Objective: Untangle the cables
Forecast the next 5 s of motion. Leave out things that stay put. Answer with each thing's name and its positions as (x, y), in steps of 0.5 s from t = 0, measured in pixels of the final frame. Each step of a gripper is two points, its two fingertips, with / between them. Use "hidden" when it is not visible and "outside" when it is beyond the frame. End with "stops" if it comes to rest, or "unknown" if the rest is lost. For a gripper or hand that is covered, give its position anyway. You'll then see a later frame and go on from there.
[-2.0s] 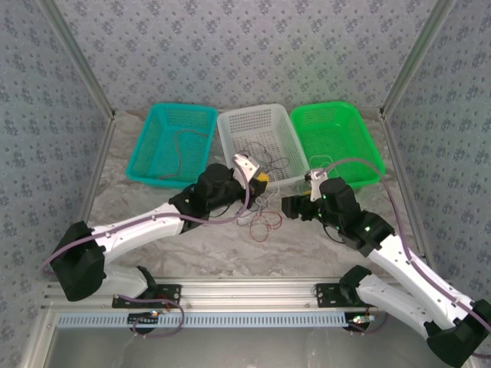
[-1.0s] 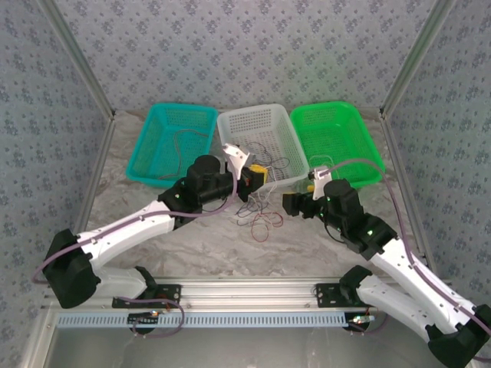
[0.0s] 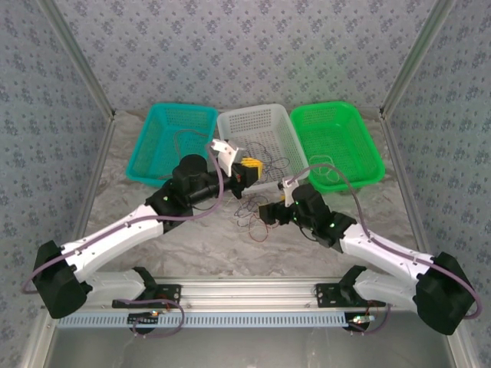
white cable: (247, 192) (245, 197) (243, 201) (243, 204) (249, 206) (250, 205) (249, 205) (251, 203) (254, 199) (256, 194) (254, 182)
red cable: (263, 224) (262, 223) (260, 223) (260, 220) (264, 217) (263, 216) (261, 213) (260, 214) (261, 219) (256, 219) (255, 218)
robot's left gripper: (260, 163)/(262, 165) (210, 169)/(225, 171) (203, 183)/(218, 183) (202, 186)/(218, 186) (218, 196)/(231, 196) (237, 195)/(246, 195) (241, 193)/(250, 189) (249, 186)/(253, 184) (256, 174)/(256, 174) (259, 171)/(259, 171) (257, 149)/(257, 149)
robot's right gripper: (261, 207)/(280, 199) (253, 219)/(269, 212) (252, 216)/(256, 214) (257, 206)/(258, 206) (273, 209)/(273, 209) (273, 207)/(274, 206) (271, 200)/(272, 200) (266, 200)/(267, 200) (261, 206)/(281, 198) (255, 201)/(279, 191) (250, 191)/(269, 186)

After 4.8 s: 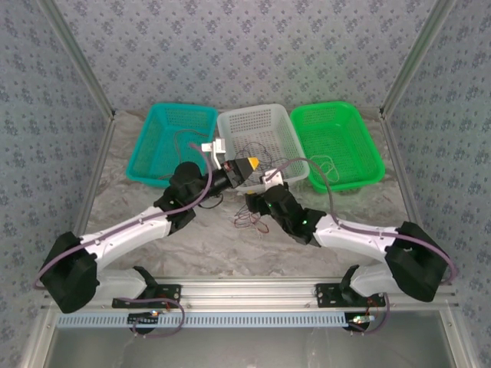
white cable: (256, 189) (250, 172) (235, 159) (235, 151) (266, 143) (277, 137) (289, 130) (304, 133) (325, 150) (328, 155) (326, 157)
red cable: (253, 220) (257, 216) (261, 213) (264, 213) stops
robot's left gripper: (257, 161)/(257, 161) (247, 127)/(247, 127) (231, 104)/(231, 104) (226, 93)/(226, 93) (243, 99)/(243, 99) (248, 104)/(248, 104) (249, 112)/(249, 112) (229, 120)/(245, 121) (225, 154)/(243, 153) (213, 166)/(233, 164) (203, 188)/(225, 185)
robot's right gripper: (251, 192)/(272, 185) (252, 198)/(267, 195) (260, 219)/(275, 216) (262, 213)/(289, 208) (272, 184)/(301, 173) (246, 163)/(273, 147) (260, 142)/(261, 142) (327, 97)/(328, 97) (342, 135)/(345, 135) (334, 141)/(360, 143) (287, 183)/(308, 180)

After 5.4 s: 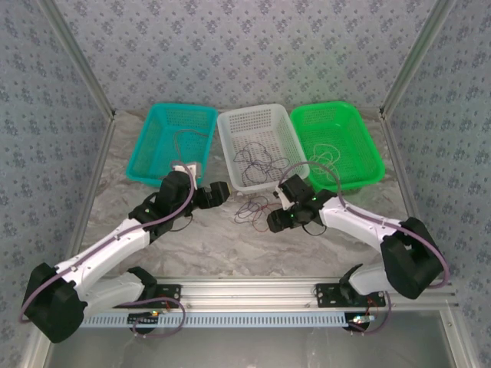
white cable: (252, 215) (252, 215) (255, 213) (260, 212) (264, 216) (265, 214) (260, 202) (253, 181) (258, 176) (256, 170) (247, 163)
red cable: (268, 215) (267, 215) (265, 212) (264, 207) (265, 207) (265, 208) (264, 208) (263, 206) (263, 205) (263, 205) (260, 213)
robot's left gripper: (204, 191)/(226, 187) (204, 191)/(226, 187) (204, 191)/(226, 187) (230, 191)/(249, 202) (258, 200)/(267, 218) (269, 211)/(269, 211) (270, 205)/(270, 205) (253, 161)/(253, 161) (262, 153)/(262, 153) (265, 148)/(265, 148) (241, 121)/(241, 121)
robot's right gripper: (273, 224)/(289, 219) (274, 222)/(280, 220) (275, 214)/(275, 214) (272, 211)/(272, 211) (273, 217)/(274, 216) (276, 215)/(277, 215) (277, 214)/(289, 203) (282, 207)/(302, 194) (246, 198)/(269, 183) (234, 189)/(252, 179) (250, 221)/(263, 214)

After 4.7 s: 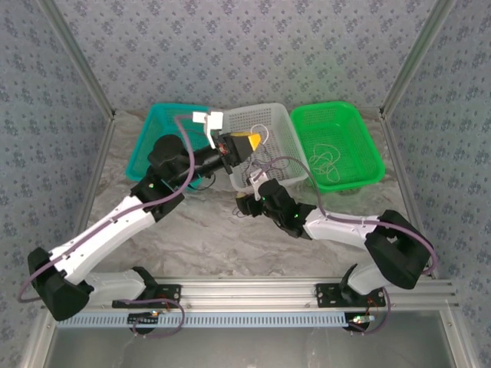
white cable: (254, 166) (243, 162) (242, 160) (243, 158) (242, 157) (240, 158) (238, 158) (236, 158) (234, 157) stops
red cable: (262, 205) (258, 218) (257, 220) (257, 220) (259, 221) (262, 222) (266, 223) (269, 223) (270, 221) stops
black cable: (248, 207) (246, 220) (244, 222) (243, 222) (245, 222) (251, 222) (257, 222) stops
robot's left gripper: (259, 137)/(259, 137) (235, 115)/(235, 115) (230, 110)/(230, 110) (240, 110)/(240, 110) (242, 110)/(242, 110) (238, 109)/(238, 109) (217, 97)/(217, 97) (219, 97)/(219, 97) (226, 97)/(226, 97) (240, 100)/(240, 100) (241, 102)/(241, 102)
robot's right gripper: (240, 197)/(255, 189) (260, 231)/(273, 224) (271, 227)/(291, 220) (249, 201)/(274, 187) (224, 193)/(240, 179) (230, 209)/(238, 203) (247, 229)/(255, 223) (247, 218)/(269, 203) (265, 212)/(289, 196) (247, 177)/(272, 159) (225, 164)/(246, 144)

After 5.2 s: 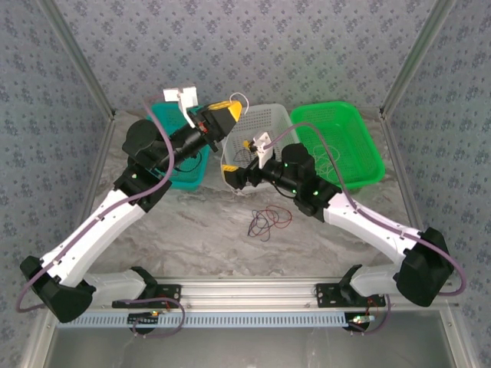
white cable: (233, 152) (238, 158) (238, 156) (242, 155) (249, 159) (301, 142) (322, 141) (322, 150) (321, 156) stops
robot's left gripper: (239, 104)/(239, 104) (237, 107)/(237, 107) (236, 107)/(236, 107) (240, 106)/(240, 106) (240, 106)/(240, 106) (217, 114)/(234, 118) (215, 128)/(233, 132) (212, 149)/(232, 149) (210, 172)/(231, 170) (222, 202)/(238, 203) (235, 229)/(248, 233)
robot's right gripper: (223, 165)/(244, 145) (228, 162)/(247, 143) (233, 166)/(250, 148) (229, 167)/(246, 149) (234, 156)/(235, 156) (299, 107)/(300, 107) (331, 124)/(331, 124) (328, 149)/(348, 148) (326, 151)/(350, 151) (282, 198)/(301, 194) (284, 205)/(303, 203)

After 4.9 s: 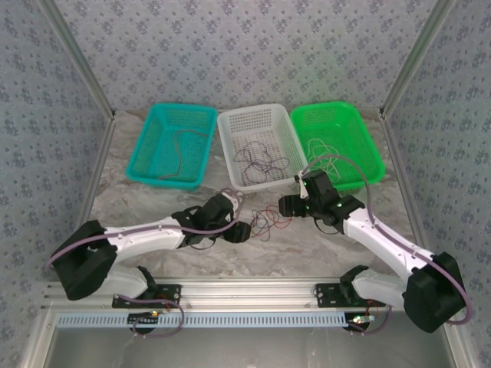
red cable: (272, 219) (272, 219) (272, 220) (271, 220) (270, 221) (270, 223) (268, 228) (250, 247) (232, 226) (247, 213) (249, 217)
black cable: (259, 225) (259, 225) (259, 222) (260, 217) (260, 213) (261, 208) (258, 199) (246, 190) (241, 174) (248, 169) (252, 170)
robot's left gripper: (235, 226)/(248, 230) (244, 225)/(255, 229) (246, 225)/(254, 228) (253, 224)/(253, 224) (253, 210)/(253, 210) (255, 210)/(255, 210) (246, 193)/(246, 193) (234, 174)/(234, 174) (233, 157)/(233, 157) (237, 153)/(237, 153) (243, 153)/(243, 153)
robot's right gripper: (282, 205)/(302, 203) (286, 204)/(306, 203) (288, 204)/(309, 203) (289, 203)/(310, 202) (273, 209)/(295, 203) (258, 203)/(283, 197) (261, 207)/(285, 205) (273, 222)/(297, 221) (274, 219)/(299, 220) (269, 219)/(296, 216) (265, 220)/(290, 210)

